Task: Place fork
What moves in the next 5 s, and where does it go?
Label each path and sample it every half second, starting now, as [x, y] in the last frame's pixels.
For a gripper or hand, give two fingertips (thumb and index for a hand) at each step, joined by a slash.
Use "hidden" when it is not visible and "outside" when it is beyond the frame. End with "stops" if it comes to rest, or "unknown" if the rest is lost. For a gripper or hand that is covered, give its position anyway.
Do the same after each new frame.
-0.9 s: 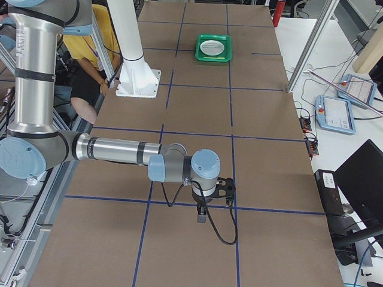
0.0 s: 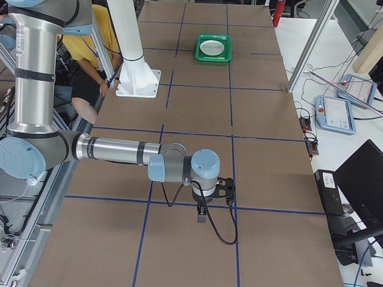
pale green plastic fork: [211, 47] [211, 47] [211, 47] [211, 47] [211, 47] [211, 47] [211, 47] [211, 45] [212, 42] [213, 36] [213, 37]
right gripper: outside [220, 19]/[220, 17] [219, 26]/[219, 24] [215, 39]/[215, 37] [211, 48]/[211, 46] [210, 48]/[210, 47] [210, 48]/[210, 47] [210, 47]/[210, 45] [210, 43]/[210, 42] [212, 36]/[212, 35] [211, 37]/[211, 35]
hand on the left: [107, 90]/[105, 96] [107, 90]/[105, 96] [107, 90]/[104, 96] [103, 95]/[100, 101] [99, 100]/[96, 105] [103, 96]/[100, 101] [106, 92]/[103, 97] [106, 91]/[104, 97] stops
hand on the right: [109, 83]/[108, 89] [109, 83]/[108, 89] [109, 83]/[107, 89] [103, 91]/[101, 97] [96, 99]/[95, 105] [97, 95]/[98, 101] [99, 91]/[101, 97] [97, 90]/[101, 97] [93, 83]/[97, 91] [78, 55]/[73, 58] [77, 45]/[71, 46]

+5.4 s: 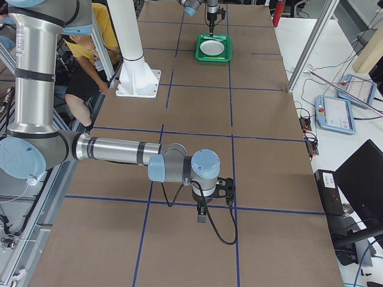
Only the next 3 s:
right gripper: [211, 38]/[211, 36] [214, 28]/[214, 27] [215, 22]/[215, 20] outside outside outside outside
hand on the right: [77, 37]/[70, 37] [78, 37]/[71, 37] [79, 37]/[73, 37] [81, 37]/[74, 36] [81, 36]/[74, 36] [86, 68]/[85, 72] [97, 91]/[99, 97]

